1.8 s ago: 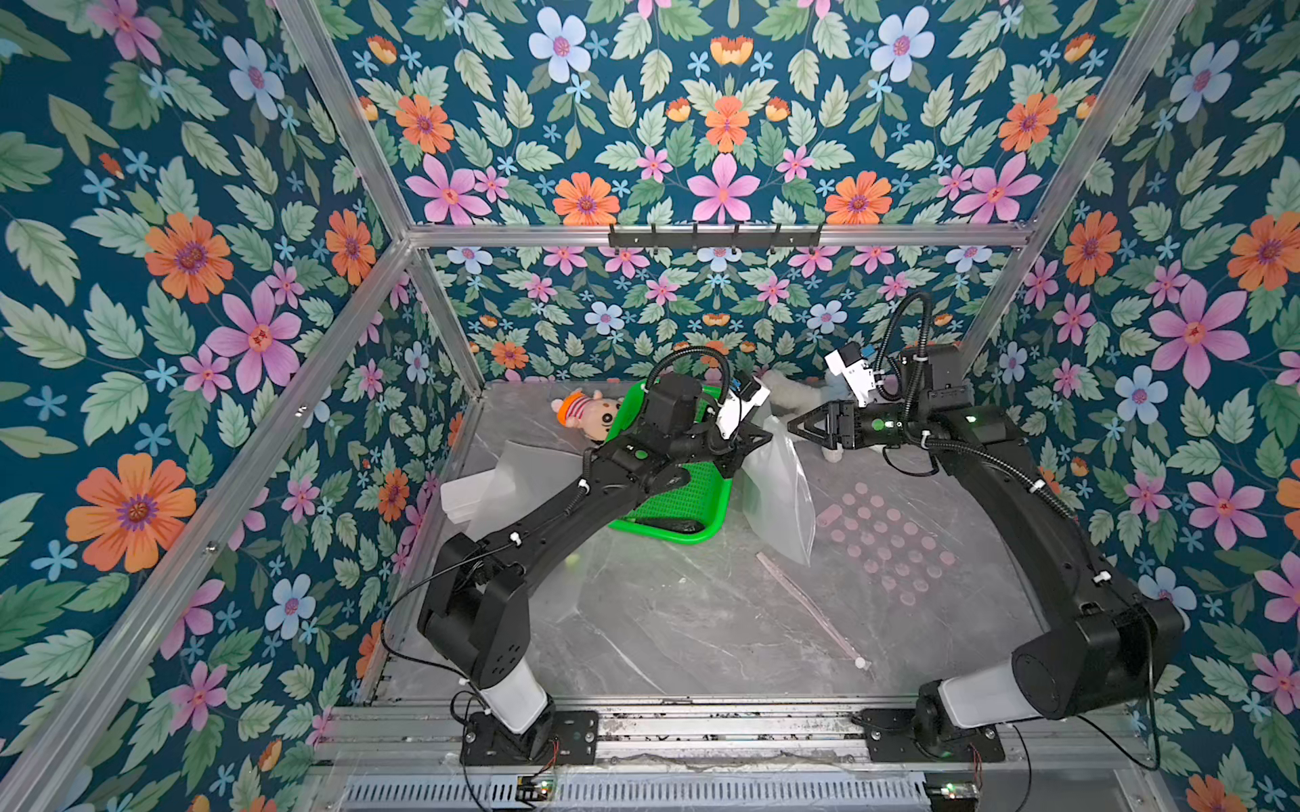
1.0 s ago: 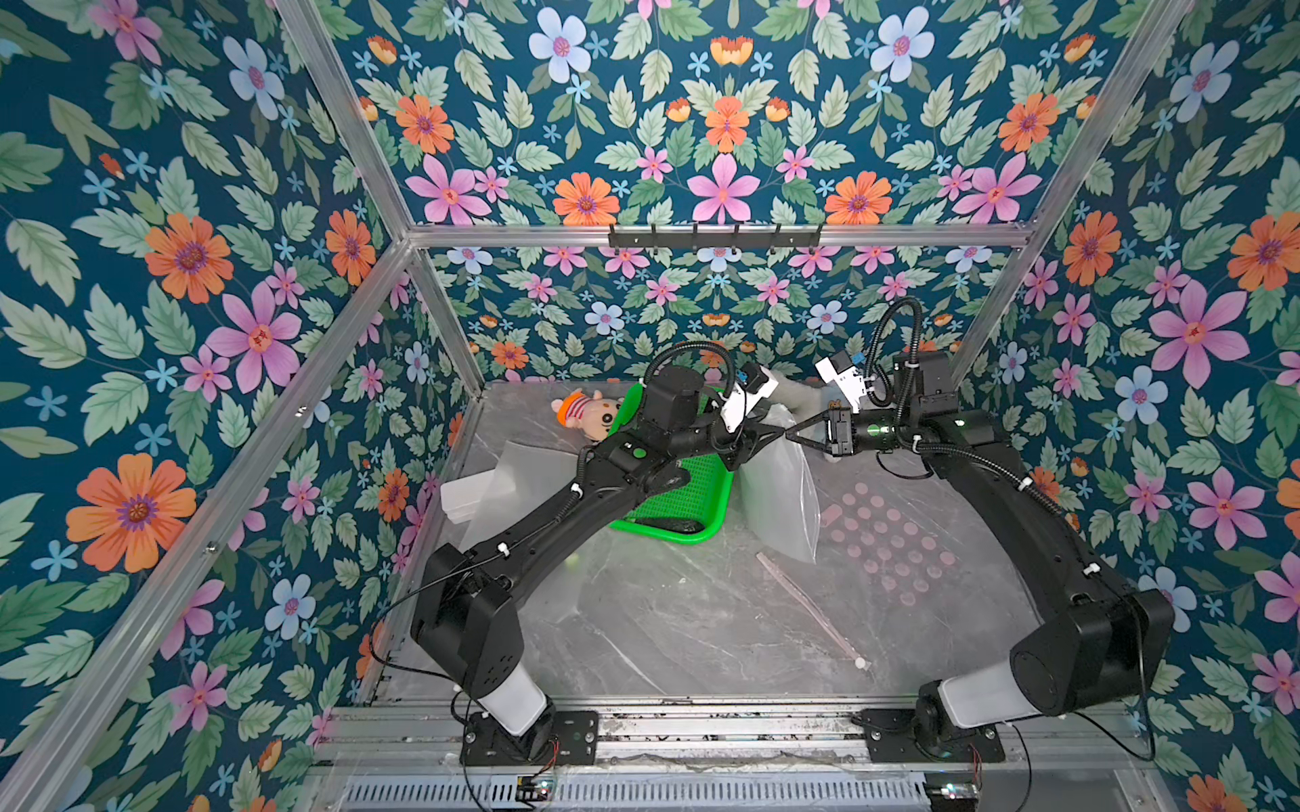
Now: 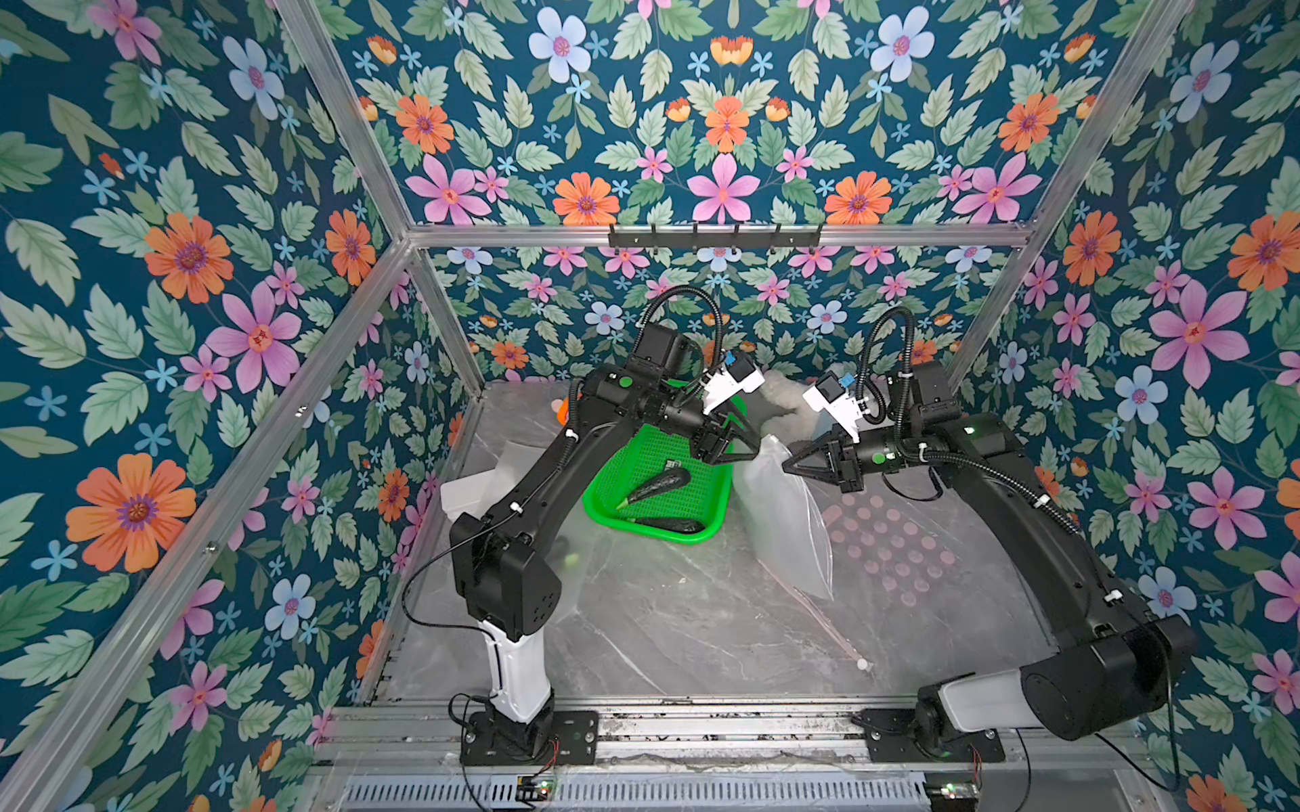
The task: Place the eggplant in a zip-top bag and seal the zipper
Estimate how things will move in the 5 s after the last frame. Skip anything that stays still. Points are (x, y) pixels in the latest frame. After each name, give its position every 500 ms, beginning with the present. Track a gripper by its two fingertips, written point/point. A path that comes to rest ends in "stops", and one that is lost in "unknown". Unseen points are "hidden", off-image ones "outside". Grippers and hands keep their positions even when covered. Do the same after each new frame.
frosted zip-top bag: (782, 514) (780, 516) (786, 518) (788, 518) (794, 515) (793, 506) (790, 491) (795, 471) (797, 475) (794, 517) (794, 517)
dark eggplant: hidden hidden hidden hidden (757, 526) (755, 520) (753, 510) (757, 498) (760, 514) (755, 577) (759, 567)
robot's left gripper: (759, 435)/(764, 454) (761, 428)/(766, 449) (767, 448)/(768, 457) (763, 452)/(763, 452) (766, 458)/(766, 458) (767, 450)/(767, 450) (763, 425)/(763, 425) (759, 396)/(759, 396) (727, 396)/(749, 429) (738, 406)/(743, 445) (751, 431)/(746, 467)
robot's right gripper: (784, 465)/(784, 465) (778, 469)/(778, 469) (778, 470)/(778, 469) (777, 472)/(783, 463) (780, 437)/(785, 429) (771, 444)/(772, 440) (774, 454)/(778, 447) (788, 445)/(788, 444) (798, 463)/(798, 463) (792, 492)/(792, 492) (785, 493)/(785, 493)

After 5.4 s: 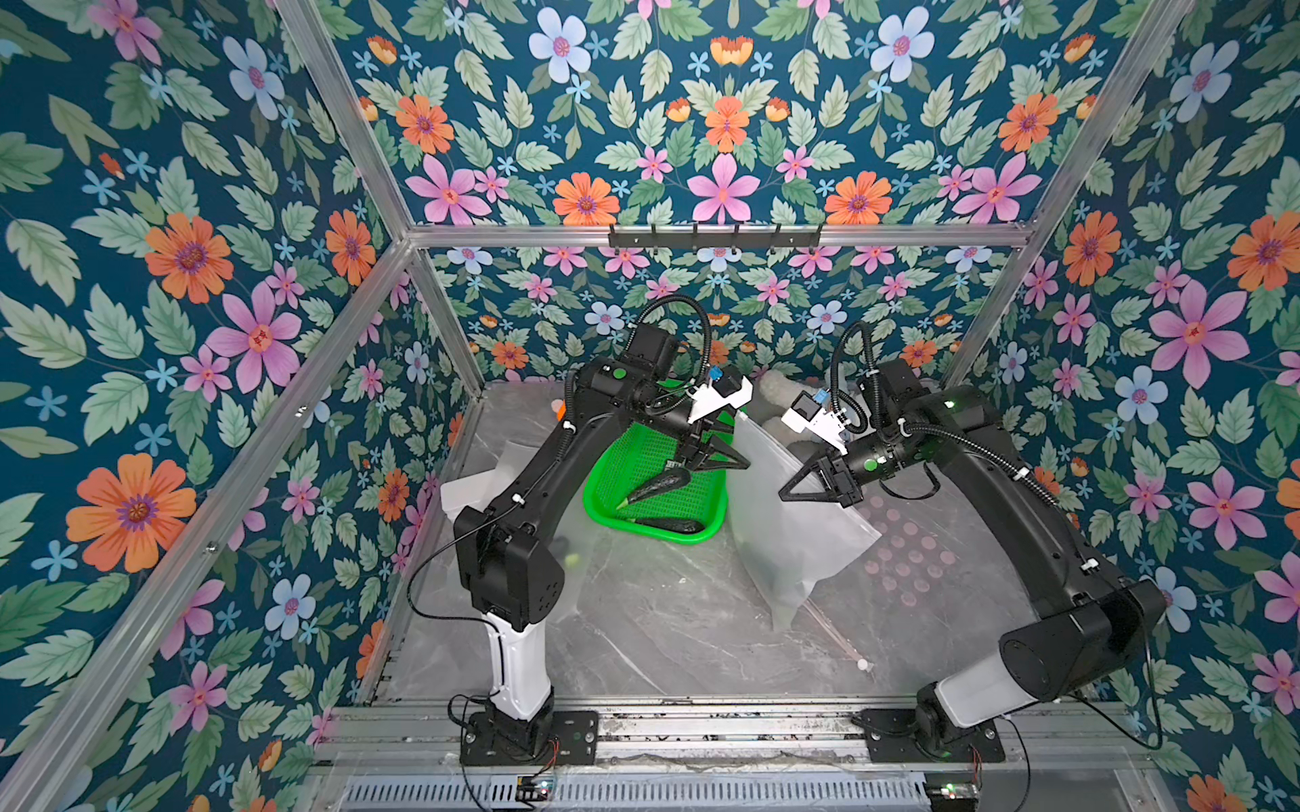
robot's left gripper: (755, 435)/(750, 465) (750, 447)/(749, 460) (750, 450)/(750, 450) (760, 447)/(760, 447) (762, 446)/(762, 446) (764, 445)/(764, 445) (766, 446)/(766, 446) (761, 439)/(761, 439) (760, 436)/(760, 436) (760, 434)/(761, 441) (759, 431)/(762, 448)
robot's right gripper: (781, 495)/(781, 495) (786, 497)/(786, 496) (789, 493)/(791, 491) (778, 455)/(785, 446) (764, 430)/(770, 421) (754, 429)/(758, 421) (752, 429)/(753, 427) (754, 428)/(755, 427) (756, 427)/(757, 425) (759, 429)/(759, 427) (757, 440)/(757, 439)

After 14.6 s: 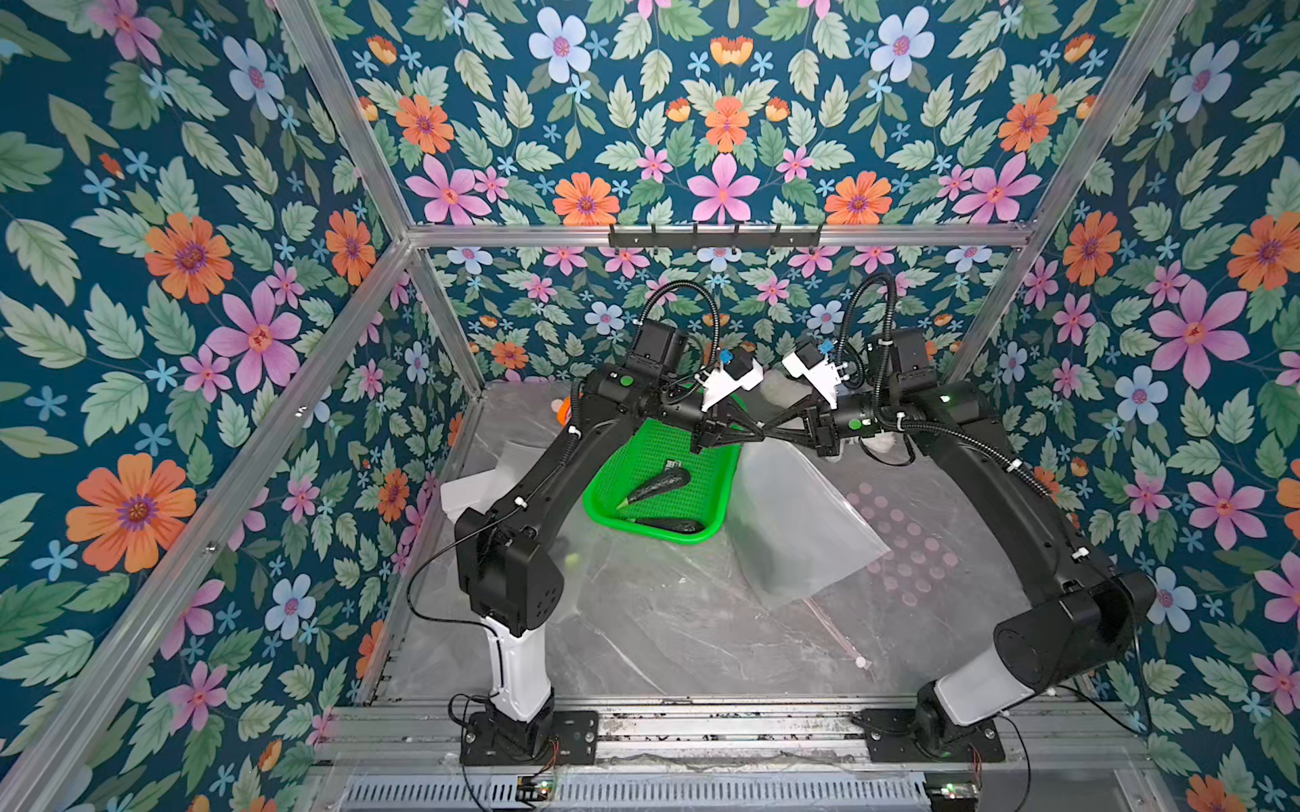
frosted zip-top bag: (798, 524) (783, 513) (776, 503) (775, 489) (774, 476) (773, 472) (778, 469) (788, 466) (798, 464) (808, 462) (819, 461)
dark eggplant: (750, 552) (743, 540) (740, 528) (741, 516) (741, 506) (741, 503) (745, 502) (751, 500) (756, 496) (761, 491) (766, 485)
robot's left gripper: (767, 436)/(767, 436) (758, 427)/(758, 427) (753, 413)/(753, 413) (748, 400)/(748, 400) (747, 384)/(747, 384) (747, 381)/(747, 381) (749, 373)/(749, 373) (772, 393)/(772, 393) (785, 404)/(785, 405) (760, 402)/(781, 420) (726, 426)/(753, 439)
robot's right gripper: (763, 430)/(764, 429) (764, 430)/(765, 429) (773, 437)/(773, 435) (785, 451)/(786, 450) (804, 486)/(806, 486) (818, 514)/(820, 513) (831, 505)/(847, 503) (816, 471)/(846, 465) (815, 466)/(816, 465) (863, 455)/(863, 455) (869, 443)/(879, 445)

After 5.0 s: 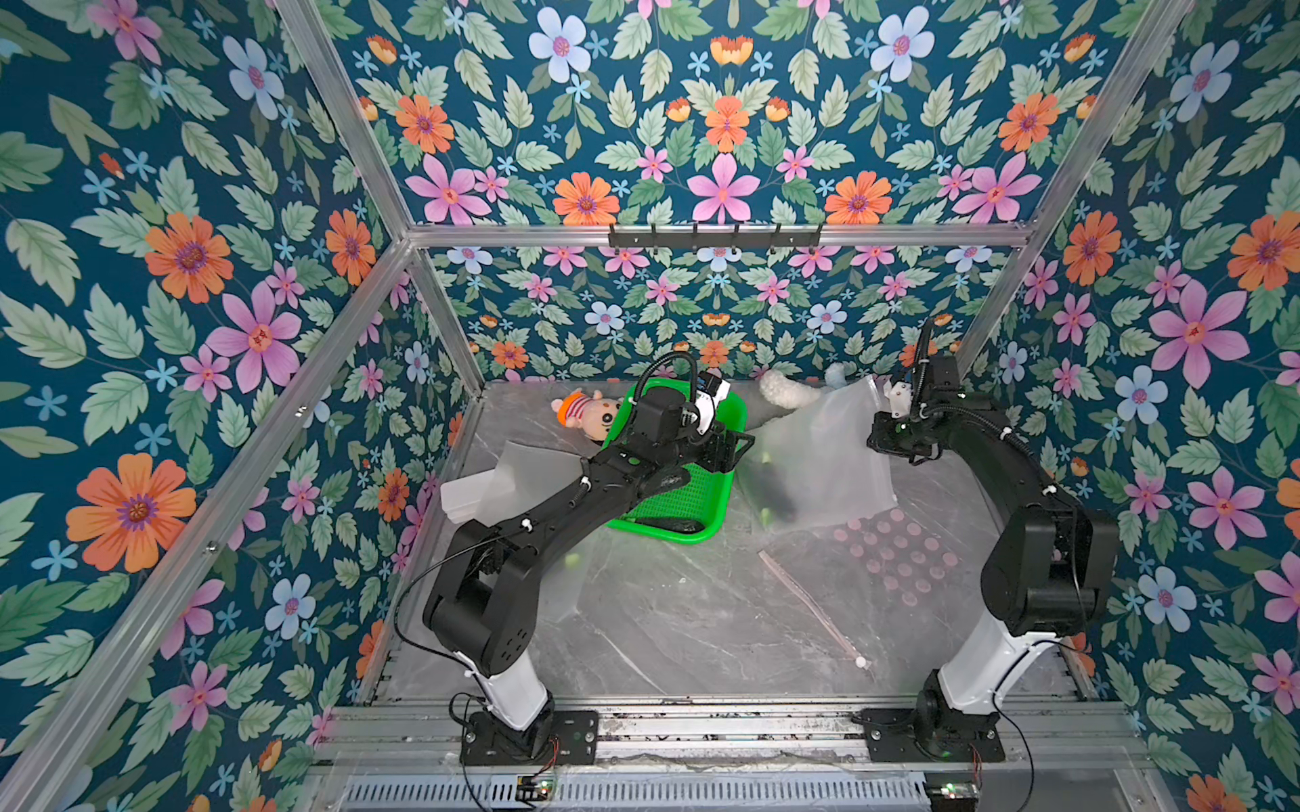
frosted zip-top bag: (819, 461) (819, 487) stops
pink-dotted zip-top bag: (863, 568) (863, 568) (863, 568) (863, 568) (862, 567) (861, 563) (851, 545) (857, 513) (899, 477) (865, 502) (846, 515)
robot's left gripper: (726, 426)/(753, 439) (702, 437)/(731, 445) (688, 456)/(719, 462) (682, 469)/(713, 473) (680, 472)/(710, 476) (689, 465)/(719, 469) (701, 449)/(730, 455) (702, 443)/(731, 449) (703, 434)/(732, 441) (720, 437)/(747, 442) (771, 460)/(796, 466)
robot's right gripper: (869, 443)/(879, 445) (857, 462)/(889, 464) (809, 554)/(838, 552) (790, 584)/(819, 582) (803, 594)/(811, 593) (815, 562)/(816, 562) (823, 523)/(824, 523) (847, 472)/(848, 472) (891, 432)/(892, 432) (845, 474)/(845, 474) (816, 486)/(817, 486)

